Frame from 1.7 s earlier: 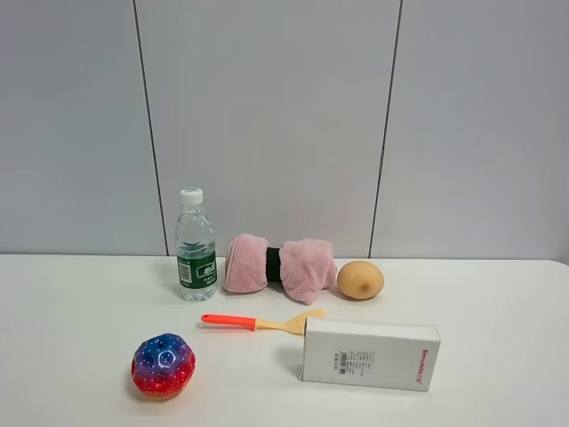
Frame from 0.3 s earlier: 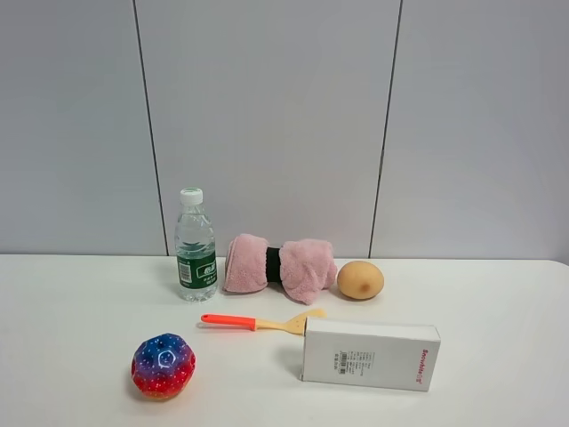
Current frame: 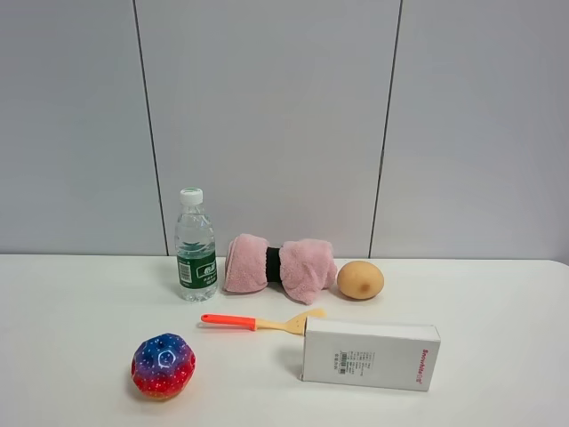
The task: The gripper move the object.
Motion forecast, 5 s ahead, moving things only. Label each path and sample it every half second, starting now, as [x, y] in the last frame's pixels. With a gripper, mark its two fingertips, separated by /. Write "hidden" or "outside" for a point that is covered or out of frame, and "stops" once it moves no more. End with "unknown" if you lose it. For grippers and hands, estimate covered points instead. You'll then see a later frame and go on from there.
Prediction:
black robot gripper: outside outside outside [101, 104]/[98, 102] [136, 129]/[132, 127] [150, 172]/[144, 168] [174, 225]/[166, 218] [193, 240]/[181, 230] [212, 248]/[195, 236] [230, 256]/[209, 241] [226, 255]/[211, 242]

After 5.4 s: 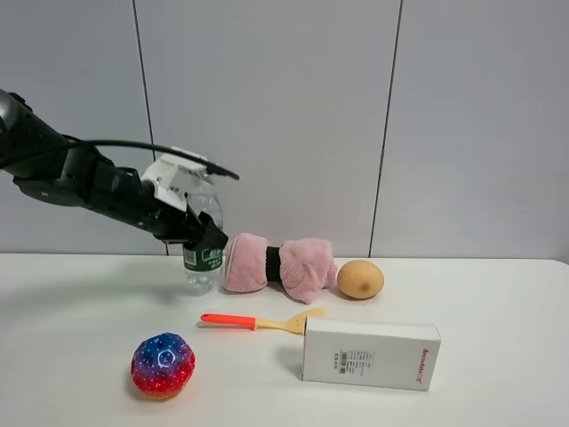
clear water bottle with green label: [203, 236] [241, 79] [390, 15] [400, 166] [392, 240] [381, 283] stops
black robot gripper: [226, 241]/[211, 228] [269, 98]/[250, 93] outside [429, 203]/[408, 189] [419, 257]/[400, 239] [406, 298]/[389, 278] [408, 299]/[391, 278] [422, 283]/[406, 255] [441, 165]/[420, 132] [356, 32]/[295, 28] [122, 79]/[70, 59]

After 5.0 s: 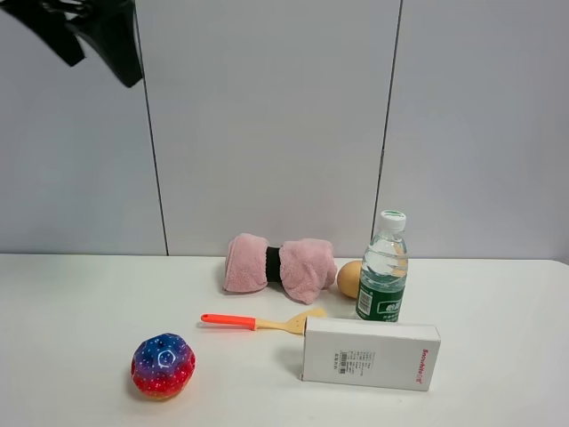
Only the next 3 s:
black robot gripper: [135, 83]/[77, 62] [7, 47]/[0, 27] outside outside outside outside outside

